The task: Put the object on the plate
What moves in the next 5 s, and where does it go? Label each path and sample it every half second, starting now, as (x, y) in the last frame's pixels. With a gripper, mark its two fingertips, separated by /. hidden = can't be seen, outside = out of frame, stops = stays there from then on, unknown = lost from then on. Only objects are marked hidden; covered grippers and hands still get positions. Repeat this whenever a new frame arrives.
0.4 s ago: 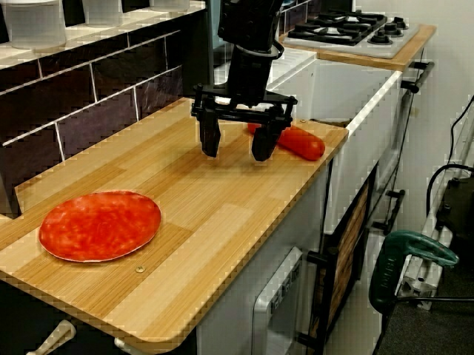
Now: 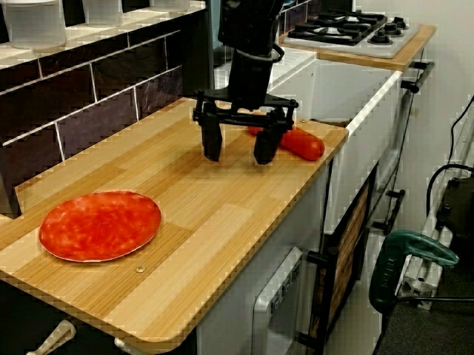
red toy sausage: (287, 136) (287, 136) (287, 136) (287, 136) (281, 132) (275, 128) (268, 123) (224, 145) (179, 167) (135, 189) (125, 200)
black robot gripper: (213, 159)/(263, 163) (239, 142)/(281, 140) (265, 126)/(299, 118) (269, 126)/(299, 116) (263, 131)/(291, 120) (258, 133)/(285, 121) (253, 135)/(278, 123) (206, 158)/(234, 144) (159, 180)/(189, 164) (112, 203)/(144, 185) (99, 212)/(135, 193)

